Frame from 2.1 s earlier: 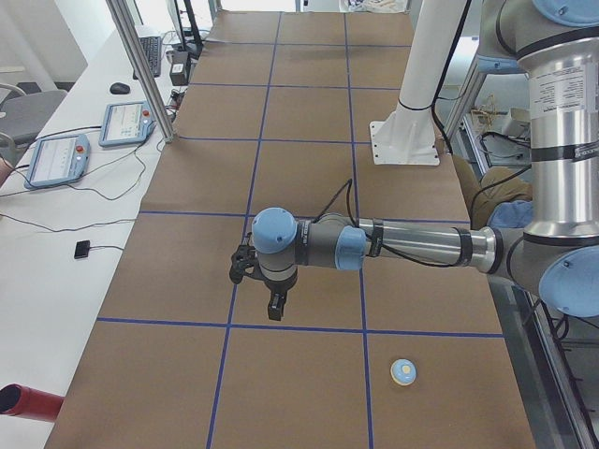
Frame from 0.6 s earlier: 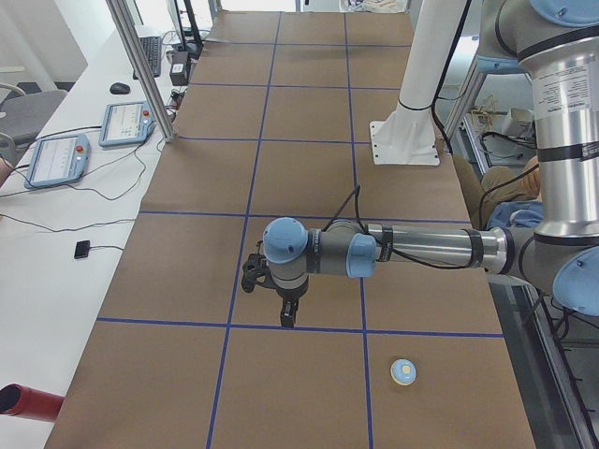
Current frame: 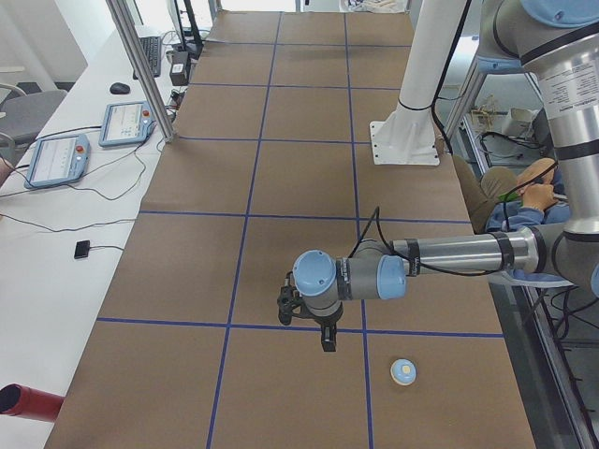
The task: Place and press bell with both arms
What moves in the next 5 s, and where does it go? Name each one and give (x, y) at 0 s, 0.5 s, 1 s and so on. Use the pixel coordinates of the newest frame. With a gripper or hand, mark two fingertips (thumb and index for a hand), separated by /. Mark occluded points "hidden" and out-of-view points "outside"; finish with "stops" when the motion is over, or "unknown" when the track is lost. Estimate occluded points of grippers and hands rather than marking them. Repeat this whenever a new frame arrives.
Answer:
hand on the left: (526, 189)/(520, 191) (515, 190)/(509, 193) (504, 191)/(498, 195) (498, 191)/(489, 195) (497, 190)/(484, 193) (499, 189)/(487, 192) (497, 189)/(486, 192) (495, 192)/(485, 194) (494, 196)/(484, 198) (492, 199)/(483, 200) (487, 195)/(478, 196)
hand on the right: (524, 185)/(516, 190) (526, 190)/(515, 192) (529, 196)/(515, 194) (529, 199)/(514, 197) (527, 201)/(514, 200) (527, 201)/(514, 202) (527, 201)/(514, 202) (519, 200)/(505, 200) (511, 199)/(496, 198) (503, 197)/(487, 195) (499, 196)/(485, 194)
robot's left gripper: (331, 343)/(332, 310) (379, 360)/(374, 326) (401, 376)/(393, 341) (408, 376)/(401, 341) (415, 378)/(409, 344) (415, 383)/(410, 349) (412, 391)/(407, 357) (406, 390)/(401, 356) (404, 390)/(400, 356) (405, 385)/(401, 352) (406, 384)/(403, 351)

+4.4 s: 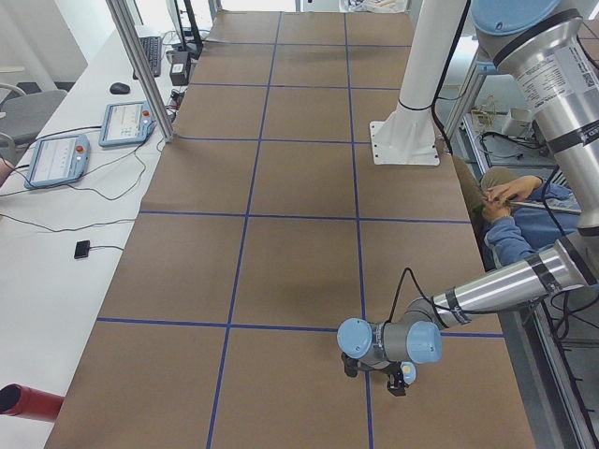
light blue call bell: (403, 371) (403, 371) (403, 371) (403, 371) (403, 371) (403, 371) (401, 361) (389, 313) (360, 258) (323, 204) (301, 165)
hand on the left: (492, 199)/(484, 200) (488, 195)/(479, 196) (483, 192)/(474, 193) (486, 191)/(477, 192) (486, 190)/(477, 192) (484, 190)/(474, 192) (483, 189)/(474, 192) (486, 189)/(476, 193) outside outside outside
robot's left gripper: (405, 386)/(401, 352) (406, 384)/(403, 351) (409, 389)/(405, 356) (408, 390)/(405, 357) (407, 388)/(404, 356) (408, 386)/(406, 360) (405, 379)/(403, 355) (401, 338)/(399, 316) (360, 271)/(359, 252) (318, 200)/(320, 184) (288, 156)/(290, 144)

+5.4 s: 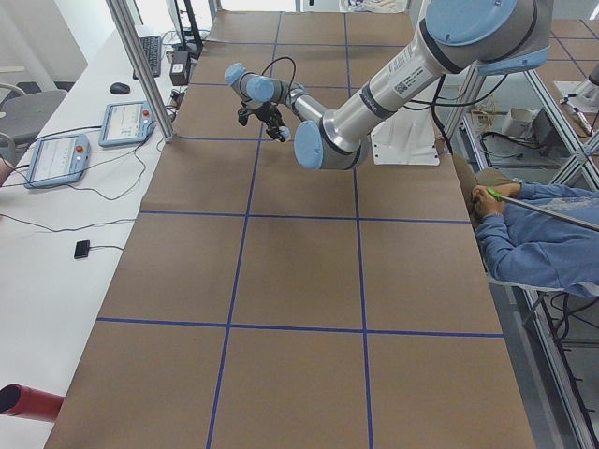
hand on the right: (499, 194)/(487, 191) (505, 188)/(492, 185) (511, 183)/(498, 179) (517, 178)/(503, 173) outside outside outside outside outside outside outside
robot's left gripper: (285, 142)/(286, 132) (291, 140)/(292, 130) (290, 142)/(291, 133) (291, 142)/(291, 131) (283, 132)/(282, 118) (283, 152)/(284, 134) (279, 181)/(283, 160) (281, 195)/(286, 174) stops
robot's right gripper: (312, 7)/(309, 2) (312, 7)/(309, 2) (312, 7)/(309, 2) (312, 8)/(309, 3) (307, 9)/(303, 4) (301, 26)/(298, 21) (295, 71)/(297, 64) (298, 115)/(298, 113) (292, 127)/(292, 127) (289, 132)/(289, 132) (286, 129)/(286, 129)

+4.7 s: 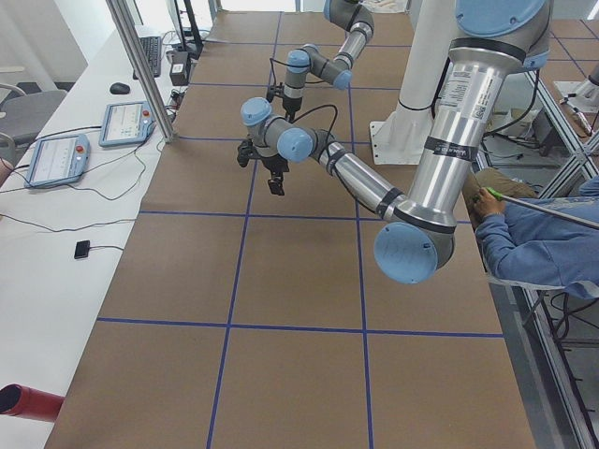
robot's left gripper: (282, 195)/(287, 173) (282, 195)/(287, 173) (279, 196)/(284, 174) (268, 224)/(276, 200) (263, 255)/(273, 229) (260, 280)/(273, 252) (263, 312)/(273, 280) (265, 314)/(273, 282) (260, 303)/(269, 271) (271, 295)/(280, 263) (285, 308)/(292, 276)
robot's right gripper: (288, 134)/(288, 134) (286, 122)/(286, 122) (288, 105)/(288, 105) (292, 78)/(293, 74) (293, 42)/(294, 35) (303, 14)/(301, 7) (306, 11)/(304, 4) (305, 11)/(303, 3) (297, 7)/outside (299, 8)/(297, 2) (302, 9)/(299, 2)

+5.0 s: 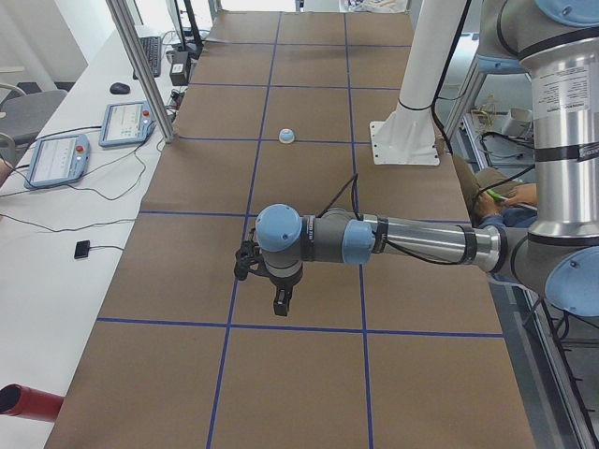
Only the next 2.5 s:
hand on the right: (511, 198)/(497, 203) (511, 199)/(497, 203) (511, 199)/(498, 204) (508, 197)/(495, 198) (502, 194)/(486, 191) (496, 194)/(477, 189)
robot's left gripper: (285, 308)/(292, 276) (286, 314)/(294, 281) (281, 325)/(290, 292) (279, 322)/(288, 289) stops

